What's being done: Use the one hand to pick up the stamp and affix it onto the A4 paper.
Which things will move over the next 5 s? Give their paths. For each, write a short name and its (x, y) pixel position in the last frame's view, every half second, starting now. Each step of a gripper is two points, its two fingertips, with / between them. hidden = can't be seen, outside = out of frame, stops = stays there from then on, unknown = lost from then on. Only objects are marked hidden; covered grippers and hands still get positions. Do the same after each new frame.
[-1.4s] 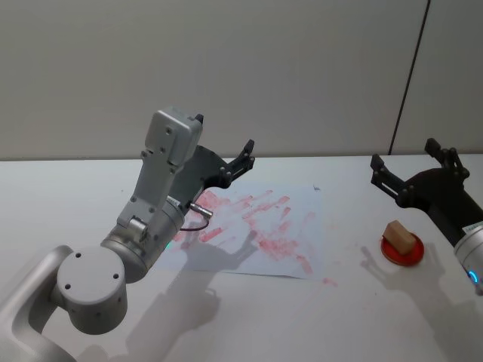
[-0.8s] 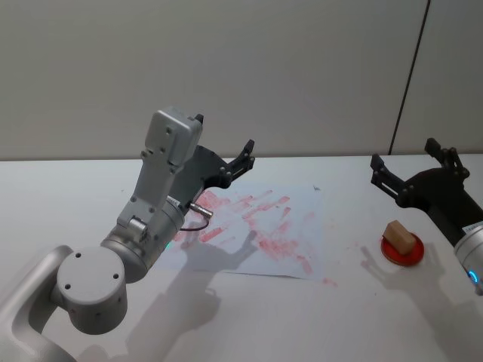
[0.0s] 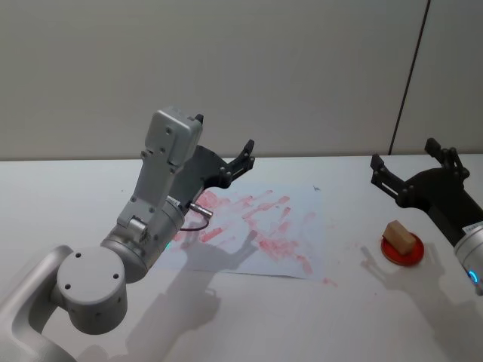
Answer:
wooden block stamp: (399, 238) (399, 238) (399, 238) (399, 238) (399, 238) (399, 238) (399, 238) (398, 238) (386, 218) (332, 198) (297, 214)
robot's right gripper: (375, 162)/(426, 146) (384, 169)/(435, 154) (414, 196)/(466, 184) (421, 223)/(471, 212) (396, 236)/(442, 224) (381, 240)/(424, 226) (383, 238)/(409, 229) (391, 236)/(400, 232) (378, 218)/(388, 214) (324, 192)/(333, 187) (289, 214)/(297, 210)

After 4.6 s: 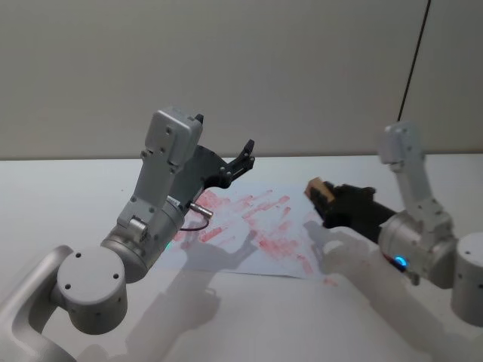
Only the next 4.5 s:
wooden block stamp: (321, 194) (291, 219) (278, 232) (281, 232) (299, 215) (351, 202) (393, 217) (399, 226) (401, 232) (404, 238)
robot's right gripper: (316, 193)/(325, 189) (281, 220)/(290, 215) (272, 232)/(280, 227) (276, 236)/(284, 232) (281, 207)/(290, 204) (351, 200)/(360, 198) (392, 216)/(402, 213) (393, 228)/(402, 225) (396, 236)/(408, 233) (387, 242)/(419, 232)

